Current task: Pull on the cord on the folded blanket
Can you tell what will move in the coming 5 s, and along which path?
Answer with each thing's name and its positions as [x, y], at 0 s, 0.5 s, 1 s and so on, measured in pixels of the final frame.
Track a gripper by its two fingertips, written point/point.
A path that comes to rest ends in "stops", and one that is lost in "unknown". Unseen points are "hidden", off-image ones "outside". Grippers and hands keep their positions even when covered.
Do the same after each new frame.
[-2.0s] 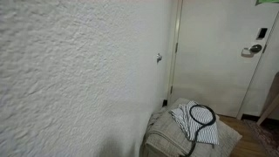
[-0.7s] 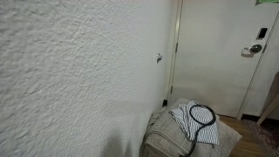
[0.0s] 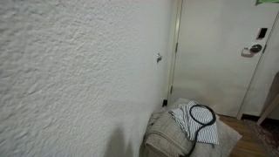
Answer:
gripper: outside outside outside outside [268, 80]/outside [266, 84]/outside [247, 109]/outside [232, 127]/[273, 147] [229, 131]/[268, 151] [216, 142]/outside [196, 153]/outside

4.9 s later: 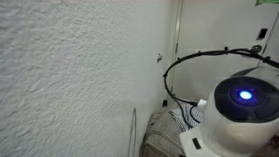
black power cord: [201, 125] [201, 125] hidden hidden hidden hidden hidden [197, 126] [206, 124] [204, 130] hidden
gripper: [197, 152]/outside [197, 155]/outside [196, 153]/outside [186, 147]/outside [181, 152]/outside [183, 155]/outside [184, 154]/[188, 155] [184, 137]/[187, 140] [197, 131]/[200, 134] [197, 139]/[201, 143] outside

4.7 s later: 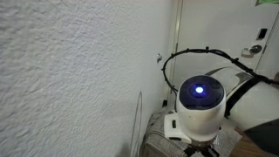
black power cord: [203, 133] hidden hidden hidden hidden hidden hidden [212, 117] [211, 116] [203, 120] [199, 124]
gripper: [194, 146]/[197, 150] outside [175, 153]/outside [183, 126]/[186, 130] [201, 115]/[204, 118] [211, 112]/[213, 116] [221, 110]/[222, 114] [221, 111]/[222, 114] [205, 121]/[206, 125] [186, 127]/[188, 131] [176, 134]/[178, 138]

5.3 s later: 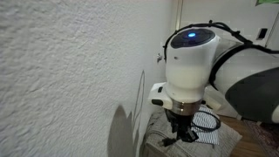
gripper: [174, 132]/[178, 137] [177, 126]/[191, 142] [195, 112]/[212, 129] [213, 106]/[230, 122] [227, 100]/[244, 116] [213, 110]/[229, 125] [207, 120]/[225, 133] [205, 134]/[226, 147] [208, 127]/[228, 139] [214, 123]/[231, 132] [220, 127]/[226, 130]

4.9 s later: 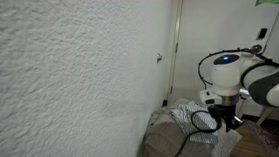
gripper: [219, 126]/[228, 130] [218, 126]/[228, 132] [216, 128]/[225, 133] [212, 127]/[220, 132] [208, 129]/[216, 133] [205, 129]/[213, 134] [204, 128]/[211, 132] [205, 128]/[211, 132] [205, 126]/[209, 129] [209, 125]/[211, 126] [215, 133]/[217, 134]

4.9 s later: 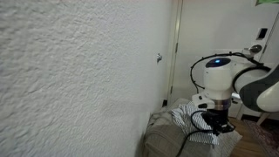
gripper: [215, 133]/[217, 134] [216, 136]/[218, 137] [212, 133]/[214, 134] [209, 131]/[211, 131] [209, 131]/[211, 132] [210, 129]/[211, 130] [211, 128]/[212, 129] [211, 128]/[212, 129] [208, 126]/[209, 127] [206, 125]/[207, 126] [206, 121]/[207, 122]

